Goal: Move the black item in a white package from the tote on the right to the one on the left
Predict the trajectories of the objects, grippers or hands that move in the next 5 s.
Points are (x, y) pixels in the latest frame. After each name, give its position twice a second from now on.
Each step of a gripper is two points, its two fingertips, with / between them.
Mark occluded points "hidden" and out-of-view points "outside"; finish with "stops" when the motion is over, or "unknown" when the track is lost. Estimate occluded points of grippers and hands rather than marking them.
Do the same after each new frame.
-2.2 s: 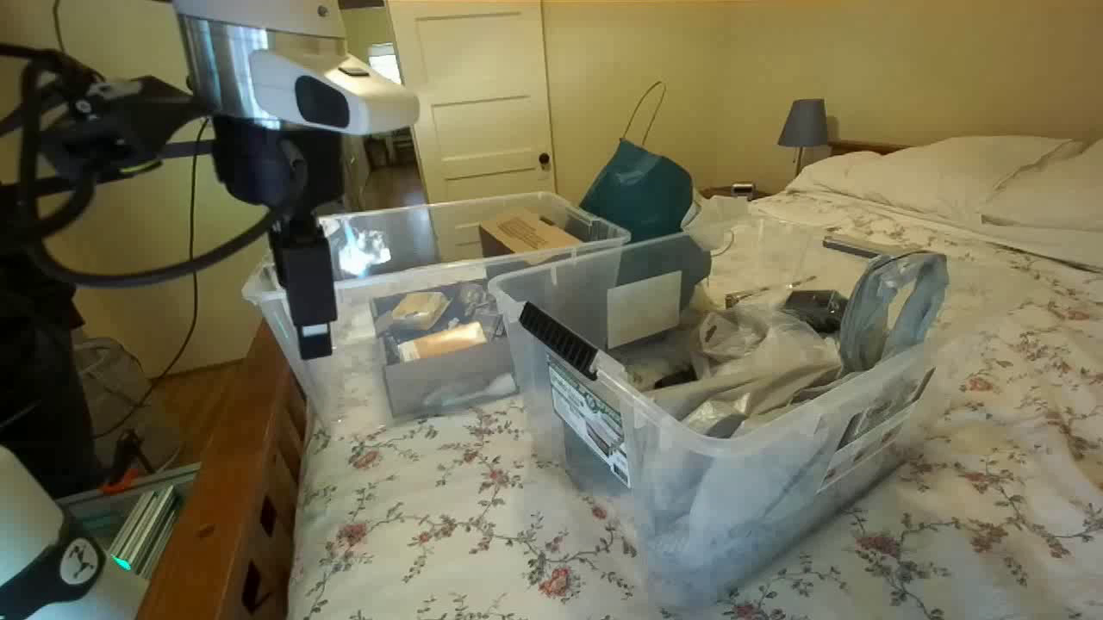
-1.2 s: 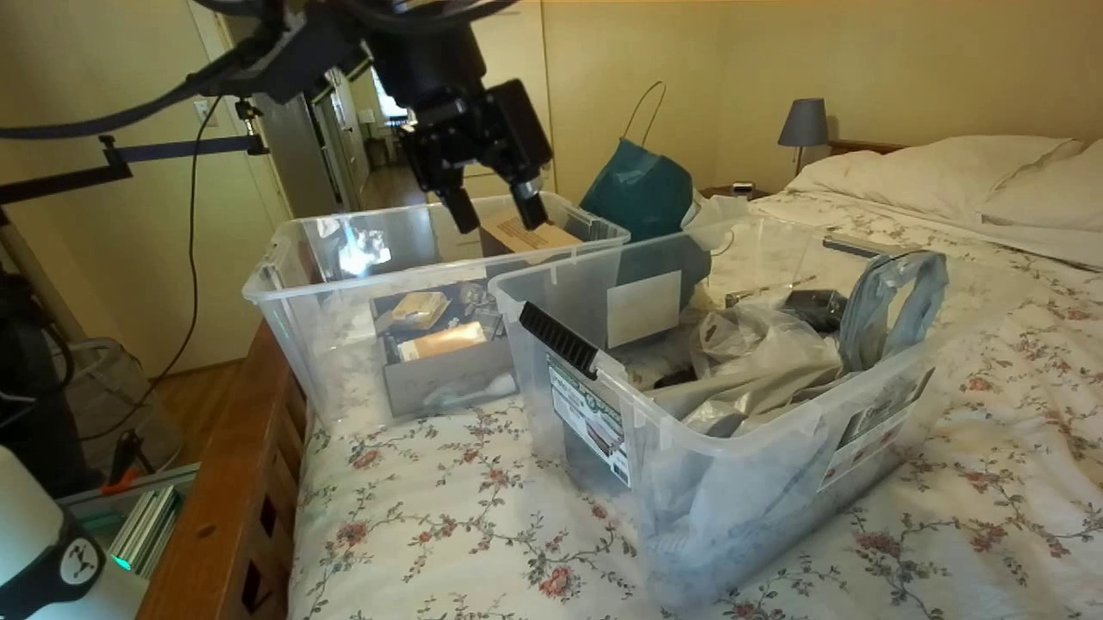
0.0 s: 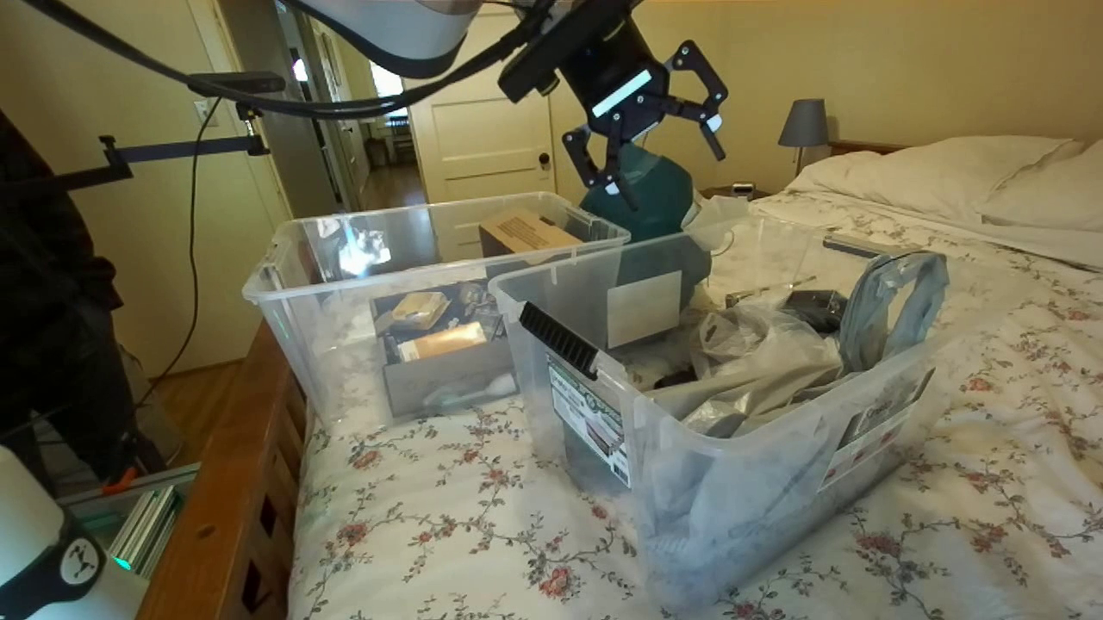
black item in white package: (819, 317) (819, 317) (819, 317) (819, 317) (819, 317) (819, 317) (819, 317) (821, 319) (832, 290) (810, 239) (781, 196)
gripper: (719, 159)/(641, 207) (754, 205)/(686, 251) (820, 190)/(773, 243) (840, 192)/(805, 245) (811, 267)/(771, 311) (822, 248)/(785, 294) (835, 269)/(800, 315) (836, 285)/(810, 322) (846, 288)/(833, 307) (824, 214)/(809, 232) (774, 188)/(753, 205)

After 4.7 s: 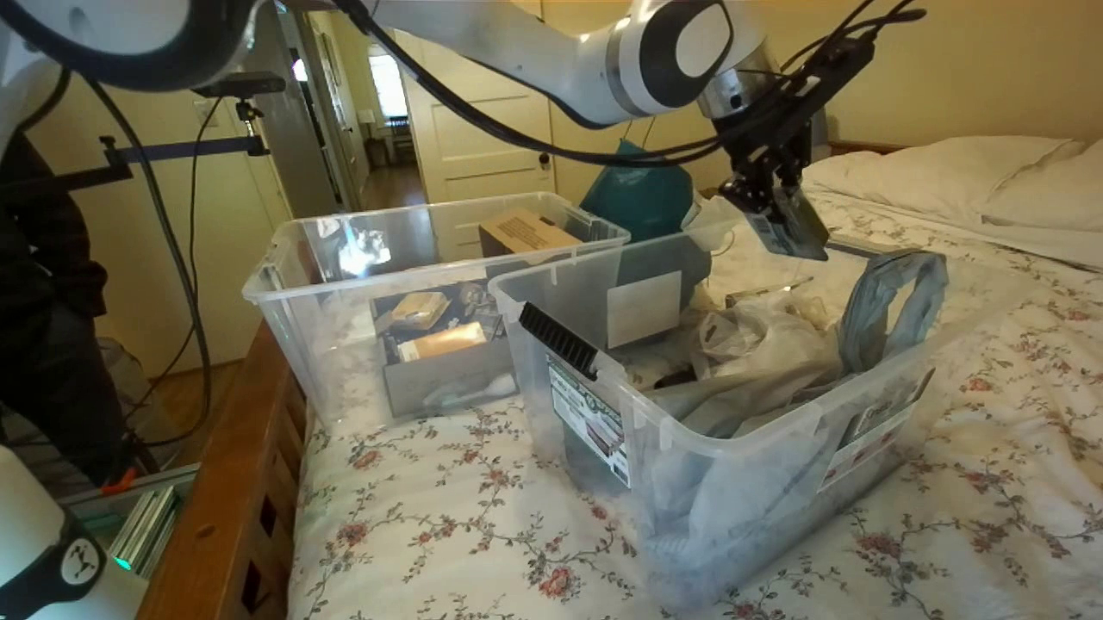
black item in white package: (789, 224) (776, 182) (756, 149) (736, 116) (627, 138) (560, 137) (489, 138) (433, 162) (440, 214) (438, 224) (429, 247)
gripper: (798, 206)/(781, 223) (778, 167)/(756, 186) (774, 145)/(752, 166) (752, 98)/(730, 123) (632, 125)/(611, 146) (554, 106)/(536, 130) (502, 114)/(485, 134) (428, 159)/(409, 172) (448, 207)/(429, 219) (446, 212)/(427, 224) (431, 239)/(413, 250)

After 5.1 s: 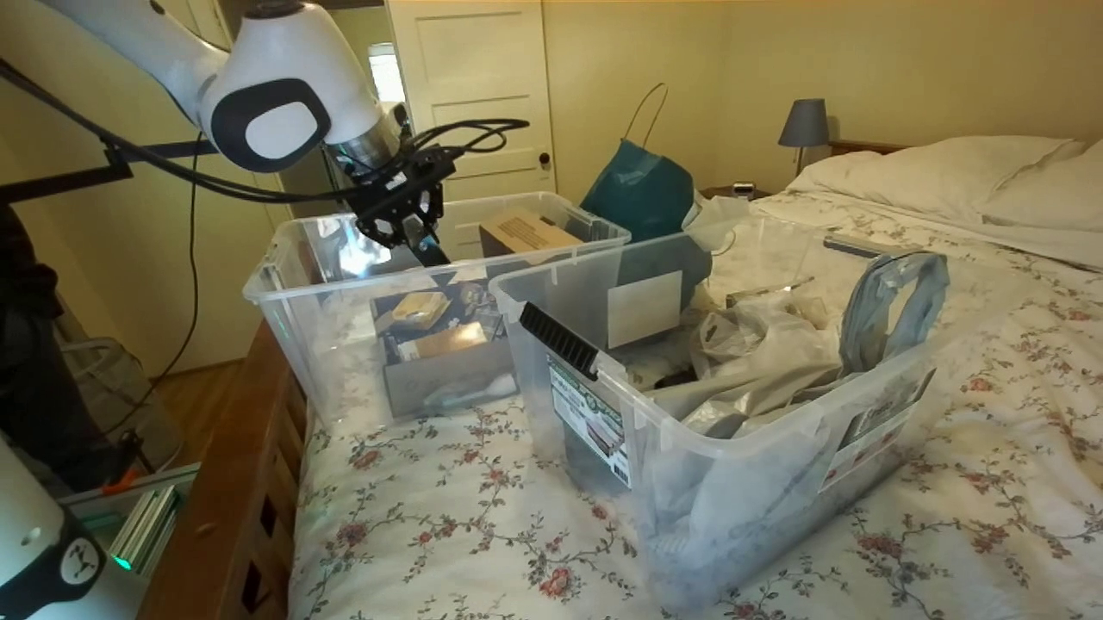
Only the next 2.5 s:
black item in white package: (427, 250) (426, 254) (425, 259) (427, 260) (460, 269) (471, 298)
gripper: (434, 241)/(416, 252) (496, 274)/(481, 286) (517, 264)/(503, 277) (421, 245)/(407, 256) (463, 251)/(449, 263) (492, 252)/(467, 274)

